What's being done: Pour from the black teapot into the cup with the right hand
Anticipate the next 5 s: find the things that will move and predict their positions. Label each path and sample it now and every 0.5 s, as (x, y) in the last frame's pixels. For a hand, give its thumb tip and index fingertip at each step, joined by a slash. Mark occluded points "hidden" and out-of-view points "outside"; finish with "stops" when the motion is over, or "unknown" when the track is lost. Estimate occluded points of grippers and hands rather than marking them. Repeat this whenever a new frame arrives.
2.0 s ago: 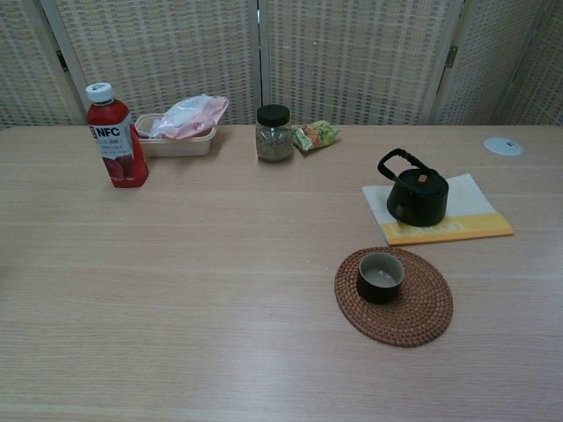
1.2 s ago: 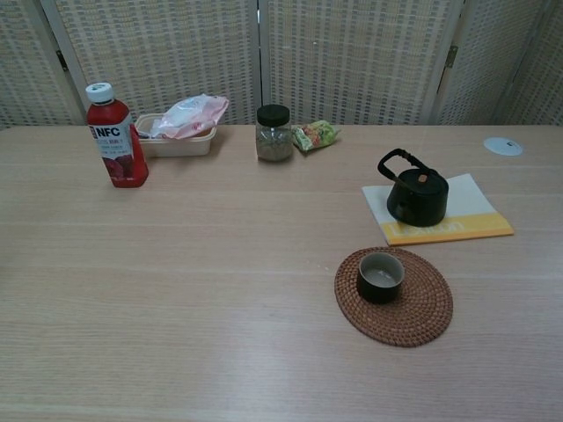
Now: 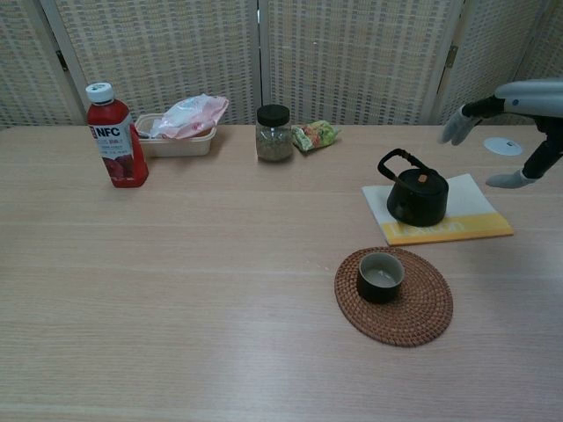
black teapot: (416, 193) (416, 193) (416, 193) (416, 193) (416, 193) (421, 194) (424, 194) (430, 199) (430, 199) (430, 199) (424, 201)
right robot hand: (486, 183)/(441, 142) (428, 181)/(389, 143) (392, 184)/(362, 151) (377, 187)/(349, 158) (376, 189)/(351, 163) (387, 182)/(359, 154) (409, 177)/(377, 146) (451, 178)/(413, 146) (484, 165)/(443, 131) (500, 193)/(458, 159) (492, 211)/(448, 179)

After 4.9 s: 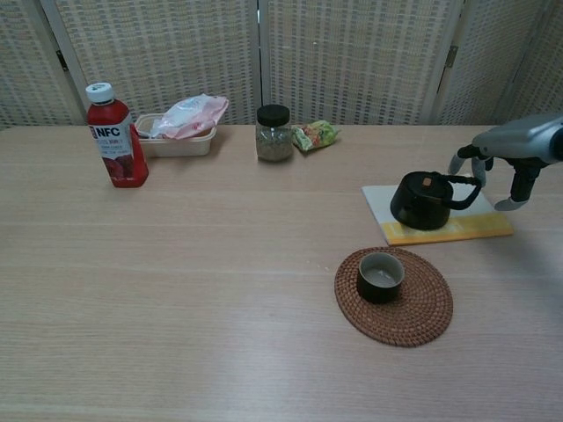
black teapot: (427, 200) (412, 203) (411, 204) (411, 204) (411, 204) (410, 204) (410, 204) (411, 205) (414, 207) stops
right robot hand: (494, 207)/(451, 175) (484, 229)/(435, 194) (489, 209)/(446, 177) (474, 210)/(433, 176) (458, 211)/(422, 179) (441, 212)/(415, 190) (433, 219)/(413, 201) (438, 226)/(420, 207) (447, 231)/(428, 214) (451, 241)/(434, 228) (464, 266)/(439, 235)

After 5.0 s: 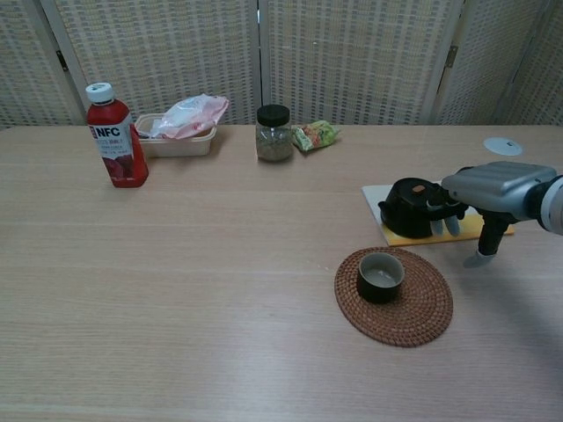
black teapot: (416, 207) (416, 209) (418, 212) (422, 213) (424, 213) (438, 216) (437, 210) (439, 212) (444, 210) (453, 206) (447, 206)
right robot hand: (464, 266)/(439, 235) (439, 261)/(444, 238) (429, 255)/(456, 236) (428, 250)/(463, 224) (424, 242)/(459, 212) (418, 221)/(455, 195) (413, 205)/(453, 178) (410, 188)/(451, 174) (413, 174)/(451, 170) (422, 171)/(455, 169) (414, 175)/(445, 173)

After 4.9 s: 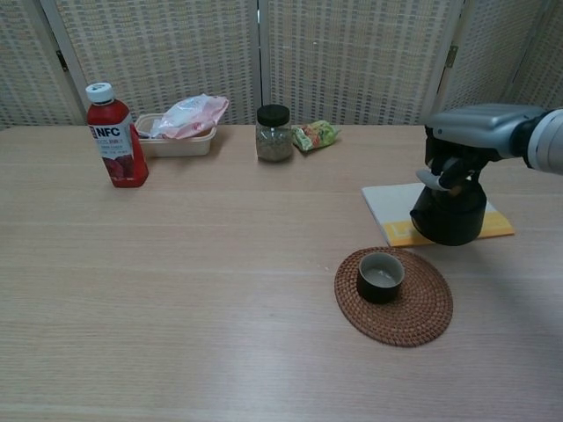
black teapot: (449, 206) (435, 209) (428, 216) (421, 219) (415, 217) (409, 214) (408, 210) (407, 206) (410, 204) (410, 204) (411, 209)
right robot hand: (417, 173)/(449, 171) (400, 181)/(432, 179) (388, 199)/(418, 193) (380, 209)/(408, 202) (373, 215)/(402, 207) stops

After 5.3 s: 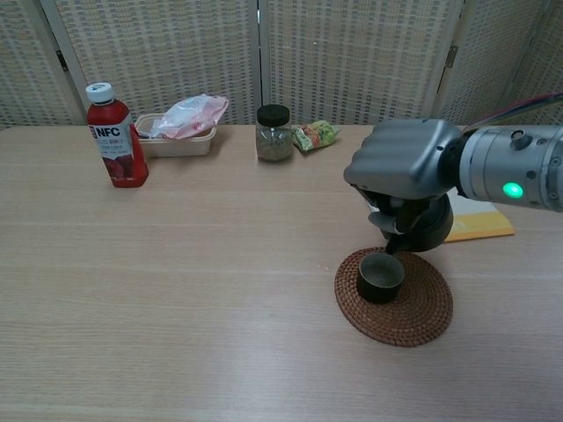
black teapot: (413, 215) (420, 222) (470, 218) (508, 230) (519, 239) (518, 244) (506, 244) (510, 251) stops
right robot hand: (369, 216)/(398, 207) (377, 204)/(408, 195) (433, 182)/(466, 178) (475, 189)/(508, 185) (488, 201)/(523, 196) (493, 216)/(529, 205) (498, 243)/(537, 210) (501, 251)/(540, 216) (507, 265)/(539, 229) (505, 264)/(514, 238) (515, 229)/(494, 180)

